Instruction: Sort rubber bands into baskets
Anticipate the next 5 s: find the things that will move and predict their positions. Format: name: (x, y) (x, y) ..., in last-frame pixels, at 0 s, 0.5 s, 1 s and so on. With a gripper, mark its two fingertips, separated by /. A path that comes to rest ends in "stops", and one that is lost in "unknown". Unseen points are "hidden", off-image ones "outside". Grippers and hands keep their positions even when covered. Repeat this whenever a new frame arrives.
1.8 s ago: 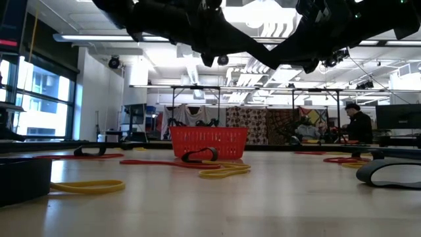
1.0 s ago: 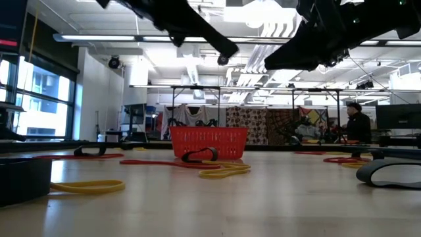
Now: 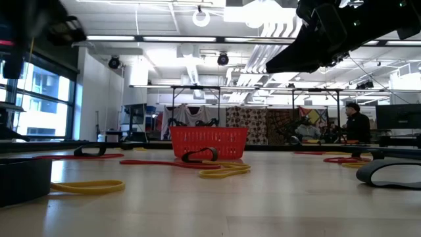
robot's left gripper: (20, 37)/(20, 37) outside outside outside outside outside (115, 101)/(115, 100) (138, 119)/(138, 119) (139, 135)/(139, 136) (143, 139)/(144, 140) (138, 139)/(139, 140)
robot's right gripper: (266, 67)/(267, 70) (265, 68)/(266, 72) (267, 74)/(268, 77) (268, 74)/(268, 77) (268, 75)/(268, 77) (268, 75)/(269, 78) (268, 76)/(269, 78) (261, 94)/(262, 96) stops

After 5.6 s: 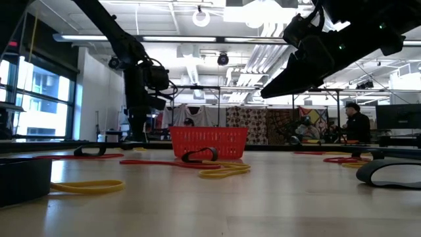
yellow rubber band: (139, 149) (140, 148) (141, 147) (149, 133) (168, 100) (187, 68) (216, 41) (236, 42) (253, 41) (262, 56) (314, 74)
robot's left gripper: (138, 139)/(139, 140) (137, 149)/(137, 150) (139, 150)/(139, 150) (150, 125)/(150, 125) (162, 82)/(162, 82) (192, 49)/(192, 49) (220, 9)/(220, 9) (244, 5)/(244, 5) (247, 4)/(247, 4) outside (238, 10)/outside
robot's right gripper: (261, 94)/(262, 96) (261, 94)/(262, 96) (261, 94)/(262, 96) (260, 92)/(261, 95) (249, 71)/(251, 75) (243, 56)/(247, 64) (237, 34)/(242, 44) (233, 23)/(237, 35) (235, 28)/(236, 29) (252, 29)/(252, 29) (299, 44)/(299, 44)

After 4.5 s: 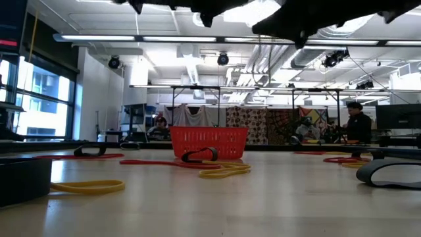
yellow rubber band: (262, 56) (314, 74) (393, 29) hidden hidden hidden hidden hidden hidden hidden hidden
robot's left gripper: outside (238, 10)/outside (231, 14)/(230, 2) (231, 12)/(230, 1) (232, 16)/(231, 5) (238, 27)/(237, 17) (234, 20)/(232, 9) (223, 12)/outside (222, 10)/outside (223, 12)/outside outside
robot's right gripper: (252, 29)/(252, 29) (299, 44)/(299, 44) (410, 27)/(410, 27) outside outside outside outside outside outside outside outside

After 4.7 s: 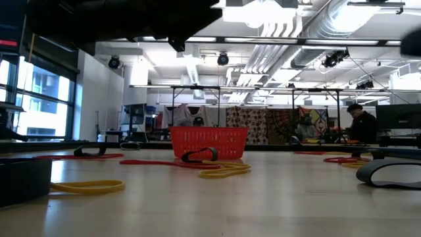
yellow rubber band: hidden hidden hidden (218, 76) (215, 90) (212, 103) (210, 138) hidden hidden hidden hidden
robot's left gripper: (222, 10)/outside outside (168, 1)/outside (165, 8)/outside (169, 31)/(166, 23) (167, 29)/(162, 19) (166, 32)/(161, 22) (166, 32)/(162, 22) (166, 34)/(162, 25) (167, 38)/(163, 30) (166, 55)/(165, 55)
robot's right gripper: outside outside (259, 23)/(259, 23) (225, 51)/(225, 51) (218, 64)/(218, 64) (213, 81)/(213, 81) (208, 124)/(208, 124) (213, 139)/(216, 138) (210, 125)/(210, 125) (224, 94)/(224, 94) (264, 96)/(264, 96)

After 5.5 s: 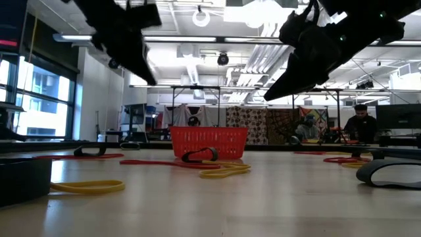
wide black rubber band: (130, 145) (130, 145) (130, 145) (130, 145) (130, 145) (132, 141) (140, 113) (133, 94) (124, 77) (99, 73) (65, 71)
robot's left gripper: (155, 87)/(155, 87) (140, 108)/(140, 108) (132, 122)/(133, 123) (132, 135)/(133, 139) (127, 142)/(129, 147) (133, 142)/(133, 142) (148, 111)/(148, 111) (142, 80)/(142, 80) (136, 76)/(136, 76) (103, 86)/(103, 86) (72, 81)/(72, 81)
robot's right gripper: (265, 98)/(265, 98) (265, 99)/(265, 99) (265, 99)/(265, 99) (265, 99)/(265, 99) (265, 99)/(265, 99) (265, 99)/(265, 99) (265, 99)/(265, 99) (265, 99)/(265, 99) (265, 100)/(265, 100) (251, 78)/(251, 78) (252, 80)/(252, 80)

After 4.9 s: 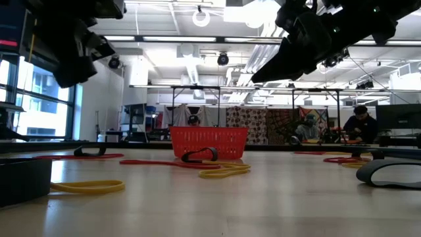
wide black rubber band: (75, 72) (33, 69) (1, 65) hidden hidden hidden hidden hidden hidden hidden hidden
robot's left gripper: (82, 81)/(82, 81) (45, 79)/(45, 79) outside outside outside (55, 85)/(55, 85) (133, 85)/(133, 85) (140, 96)/(140, 96) (145, 131)/(144, 130) (151, 147)/(145, 149) (148, 165)/(142, 168)

